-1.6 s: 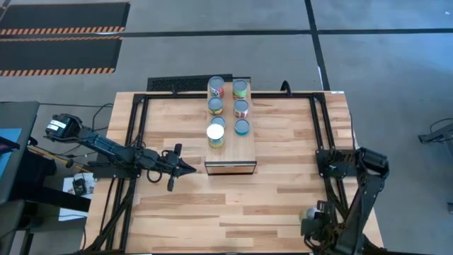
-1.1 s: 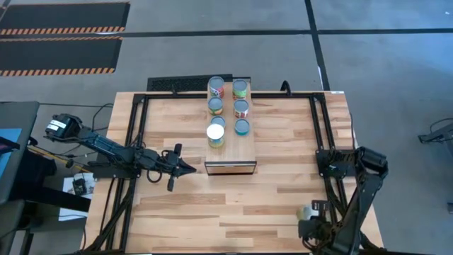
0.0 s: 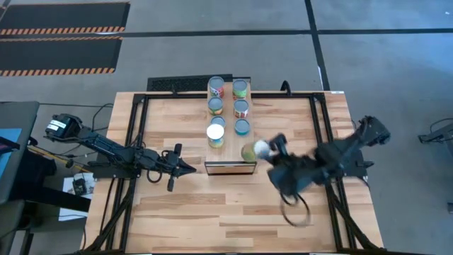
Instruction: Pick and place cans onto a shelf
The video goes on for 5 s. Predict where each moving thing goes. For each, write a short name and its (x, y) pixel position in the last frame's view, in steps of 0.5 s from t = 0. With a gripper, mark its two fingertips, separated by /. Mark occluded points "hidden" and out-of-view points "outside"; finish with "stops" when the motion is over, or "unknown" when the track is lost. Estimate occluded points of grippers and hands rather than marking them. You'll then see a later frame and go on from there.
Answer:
green can with silver lid: (255, 150) (249, 144) (245, 139) (245, 139) (245, 138) (245, 138) (242, 139) stops
robot's left gripper: (196, 171)/(196, 171) (196, 171)/(196, 171) (196, 171)/(196, 171) (196, 171)/(196, 171) (196, 172)/(196, 172) (196, 172)/(196, 172) (196, 171)/(196, 171) (197, 170)/(197, 170) (198, 158)/(198, 158) (192, 148)/(192, 148) (188, 146)/(188, 146)
robot's right gripper: (267, 158)/(267, 158) (257, 147)/(257, 146) (253, 143)/(252, 143) (253, 144)/(251, 140) (252, 143)/(250, 139) (264, 141)/(264, 140) (254, 139)/(254, 139) (258, 141)/(258, 141) (268, 138)/(268, 138) (277, 136)/(277, 136) (284, 134)/(284, 134)

